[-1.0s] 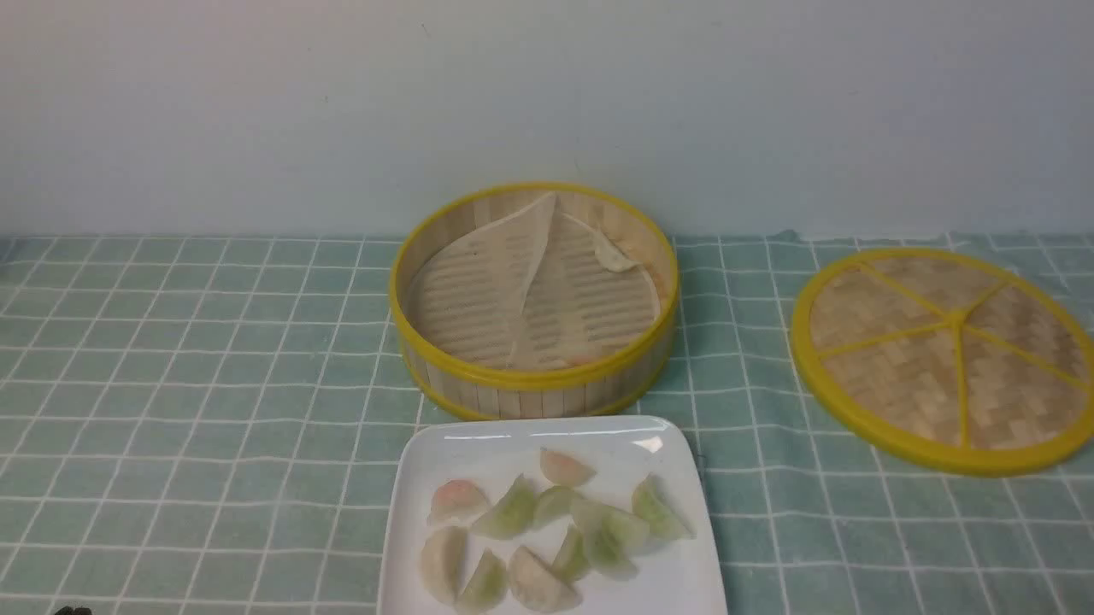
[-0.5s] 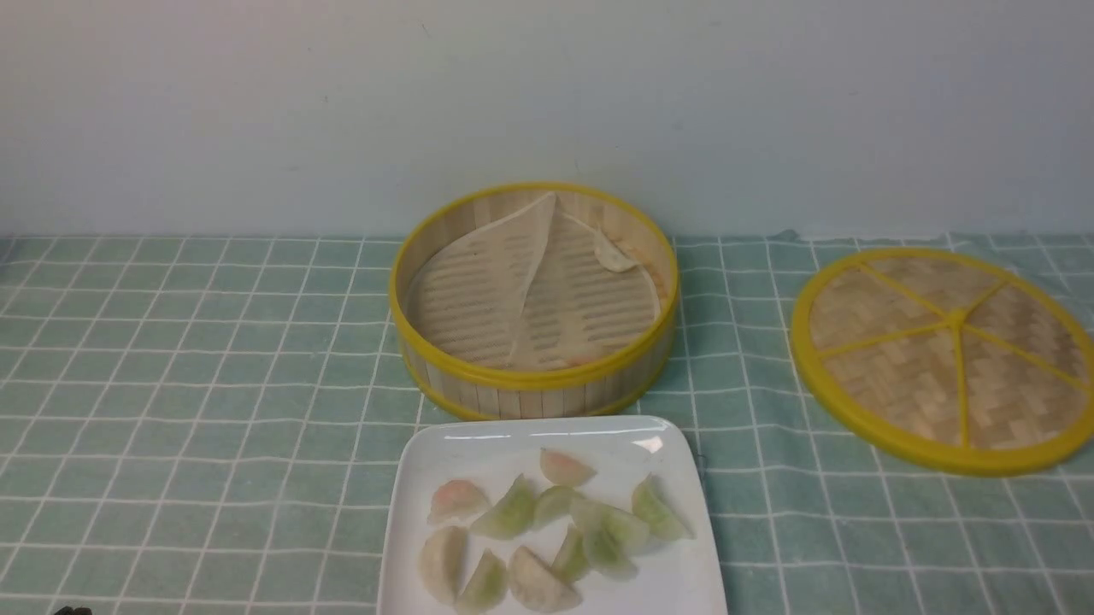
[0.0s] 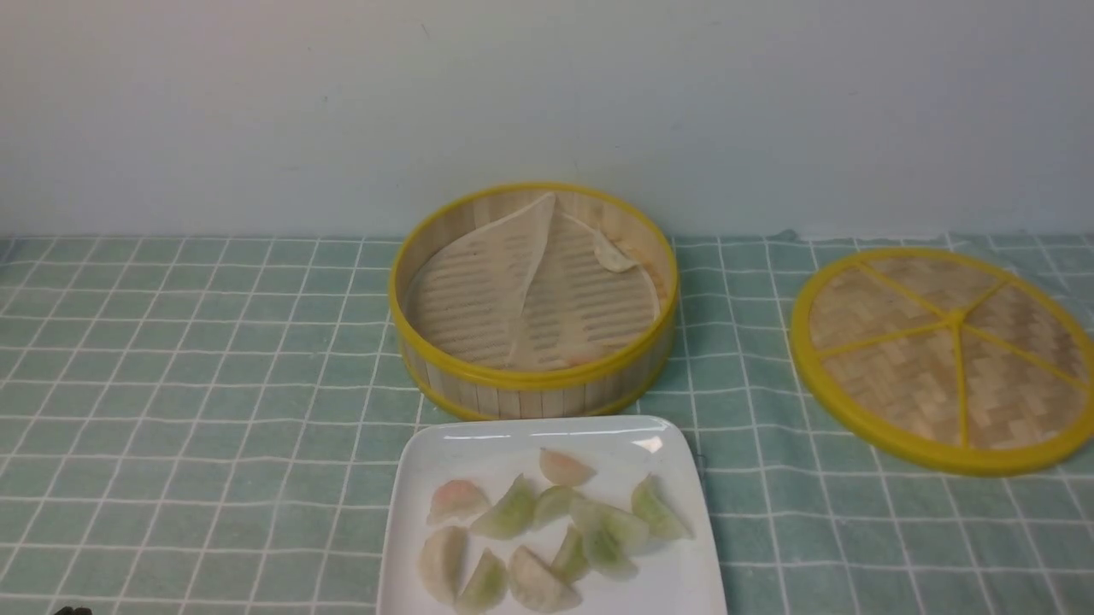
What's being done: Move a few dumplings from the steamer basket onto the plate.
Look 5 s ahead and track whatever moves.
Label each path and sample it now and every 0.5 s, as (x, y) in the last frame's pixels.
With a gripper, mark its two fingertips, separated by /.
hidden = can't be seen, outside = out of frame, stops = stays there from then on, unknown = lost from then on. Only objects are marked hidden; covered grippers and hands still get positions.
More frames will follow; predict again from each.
pale pink dumpling: (569, 366) (569, 366) (569, 366) (569, 366) (569, 366) (569, 366) hidden hidden (567, 545) (550, 547) (550, 547)
robot's right gripper: outside outside outside (704, 234)/(704, 234) (549, 290)/(552, 289) (553, 342)/(597, 314) (570, 355)/(588, 344) (574, 301)/(593, 292) (543, 533)/(585, 500) (536, 260)/(594, 223) (587, 268)/(635, 237)

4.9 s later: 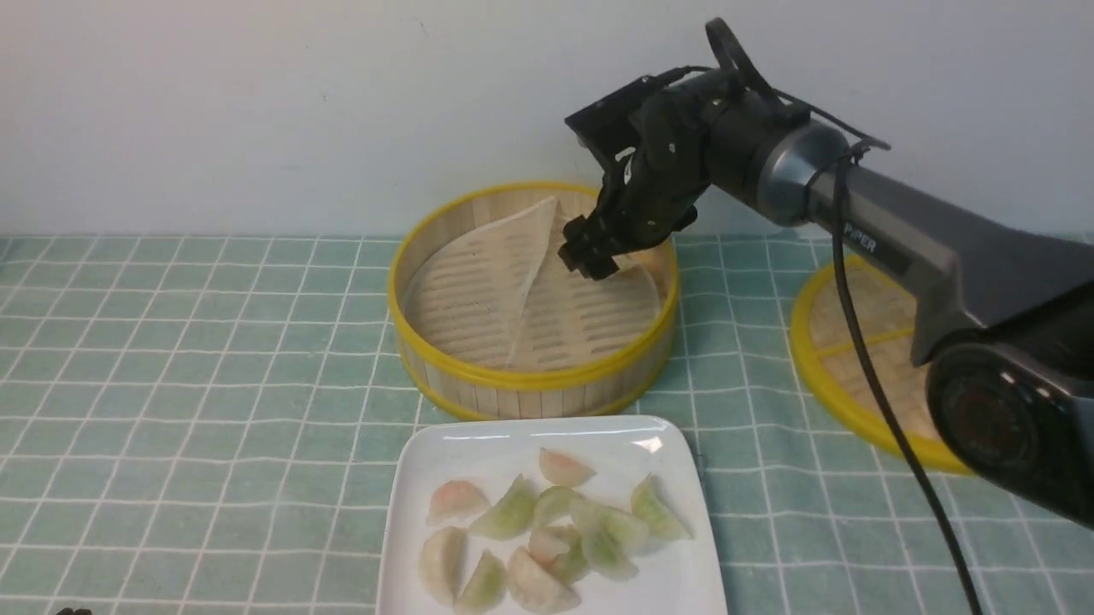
cream white dumpling: (612, 255) hidden hidden hidden hidden (655, 612) stops
robot's right gripper: (585, 265)/(635, 235) (588, 270)/(622, 250) (616, 210)/(638, 201) (615, 556)/(637, 536) (610, 597)/(663, 548) (939, 272)/(939, 272) outside outside outside outside outside

